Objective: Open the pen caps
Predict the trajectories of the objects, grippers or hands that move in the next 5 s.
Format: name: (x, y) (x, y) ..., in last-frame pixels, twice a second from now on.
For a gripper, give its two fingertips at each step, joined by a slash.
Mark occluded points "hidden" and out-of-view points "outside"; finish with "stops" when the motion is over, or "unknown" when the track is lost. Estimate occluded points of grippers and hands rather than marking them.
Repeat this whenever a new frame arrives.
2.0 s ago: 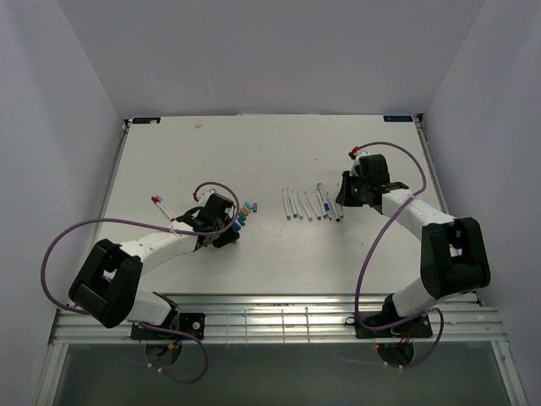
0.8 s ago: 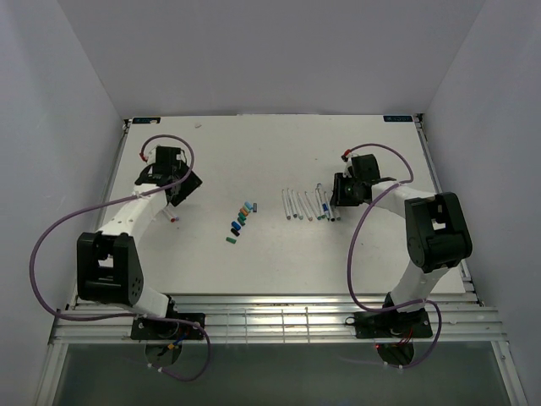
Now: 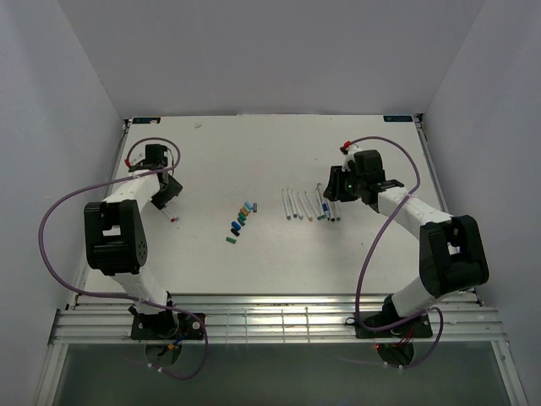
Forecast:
white pen with lavender end: (168, 209) (168, 209) (170, 208) (175, 203) (231, 190) (263, 190) (275, 193) (278, 198) (279, 203) (281, 210) (281, 211)
lavender pen cap: hidden hidden hidden hidden (243, 169) (260, 172) (272, 174) (275, 178) (275, 182) hidden hidden
robot's left gripper: (164, 205)/(175, 195) (163, 208)/(173, 199) (166, 210)/(173, 204) (173, 205)/(174, 204) (225, 183)/(227, 182) (266, 190)/(268, 189) (275, 193)/(277, 192) (281, 197)/(282, 196) (272, 200)/(286, 192) (271, 196)/(282, 190) (277, 192)/(279, 191)
robot's right gripper: (325, 194)/(334, 193) (324, 194)/(334, 193) (323, 195)/(333, 195) (316, 196)/(326, 194) (295, 199)/(302, 197) (279, 208)/(284, 206) (275, 206)/(280, 205) (274, 207)/(276, 207) (274, 213)/(275, 213) (277, 220)/(277, 220) (276, 221)/(277, 221)

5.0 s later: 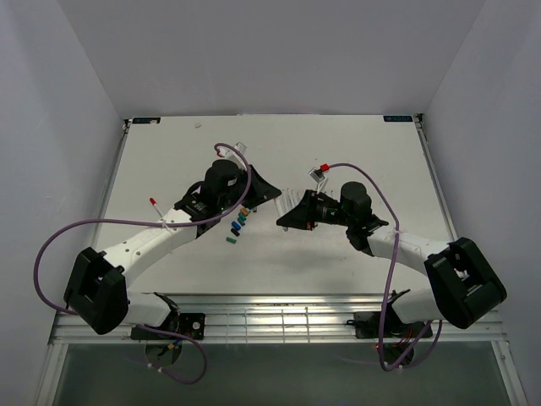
white pen with lavender end: (281, 211) (277, 203) (279, 205) (279, 221) (326, 199) (346, 192) (346, 195) (346, 198) (345, 202) (342, 204) (341, 206)
robot's left gripper: (278, 192)/(279, 192) (272, 184)/(272, 184) (272, 186)/(273, 185) (248, 173)/(248, 173) (230, 225)/(231, 224) (233, 244)/(233, 243) (232, 246)/(232, 246) (233, 245)/(237, 242) (231, 245)/(242, 236) (224, 235)/(238, 224) (185, 217)/(199, 202)
robot's right gripper: (276, 221)/(277, 221) (272, 212)/(274, 211) (279, 213)/(281, 212) (276, 231)/(277, 230) (328, 198)/(330, 198) (345, 196)/(348, 197) (347, 198)/(349, 198) (345, 199)/(347, 199) (343, 207)/(345, 208) (340, 209)/(347, 210) (333, 201)/(342, 201)

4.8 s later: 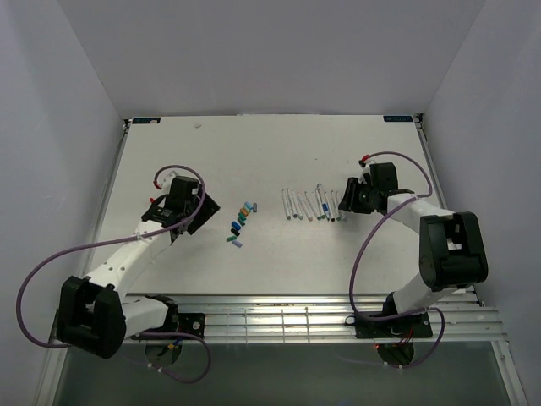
white pen with red end: hidden (161, 212) (161, 212) (159, 214) (176, 214) (212, 217) (241, 220) (248, 222) (250, 224) stops
red pen cap: (153, 201) hidden hidden (149, 205) (166, 204) (205, 202) (237, 202) (244, 203) hidden hidden hidden
robot's left gripper: (203, 221)/(218, 207) (160, 213)/(172, 200) (146, 211)/(156, 201) (144, 208)/(149, 202) (151, 205)/(152, 204) (201, 186)/(202, 184) (237, 198)/(239, 196) (245, 200)/(247, 199) (245, 202)/(249, 200) (243, 206)/(250, 203) (245, 208)/(247, 207)
robot's right gripper: (339, 207)/(348, 208) (307, 208)/(316, 206) (302, 213)/(311, 210) (301, 212)/(310, 209) (303, 213)/(311, 210) (279, 214)/(287, 210) (253, 220)/(259, 217) (243, 227)/(246, 226) (243, 229)/(244, 228) stops

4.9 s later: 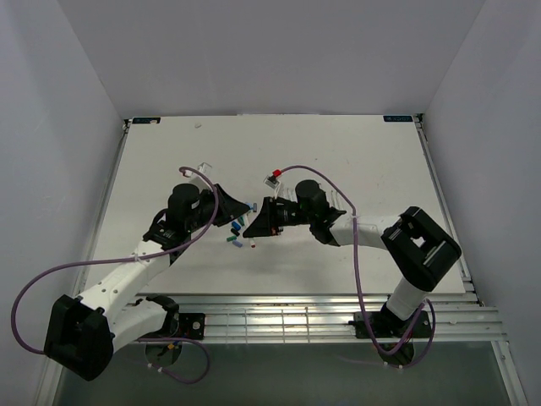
white pen with red end: (250, 228) hidden (260, 217) (255, 216) hidden hidden hidden (349, 187) (348, 191) (349, 192) (349, 196)
red pen cap: hidden hidden hidden hidden hidden hidden hidden (226, 260) (232, 254) (235, 251) (235, 250)
robot's left gripper: (246, 207)/(248, 207) (245, 194)/(247, 193) (248, 198)/(250, 197) (248, 195)/(250, 194) (244, 191)/(246, 190) (232, 191)/(234, 190) (224, 248)/(226, 247) (225, 263)/(227, 261) (232, 254)/(234, 251) (231, 254)/(239, 245) (228, 251)/(238, 240)
robot's right gripper: (243, 233)/(244, 233) (255, 213)/(257, 211) (255, 220)/(257, 218) (250, 221)/(250, 221) (245, 214)/(247, 214) (289, 211)/(292, 210) (336, 194)/(339, 193) (346, 199)/(349, 199) (343, 196)/(345, 197) (343, 200)/(345, 200) (346, 204)/(348, 204)

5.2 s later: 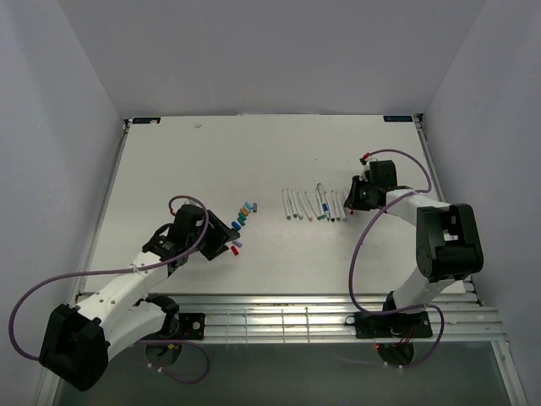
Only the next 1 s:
robot's right gripper: (346, 205)/(349, 205) (343, 205)/(351, 207) (341, 209)/(363, 212)

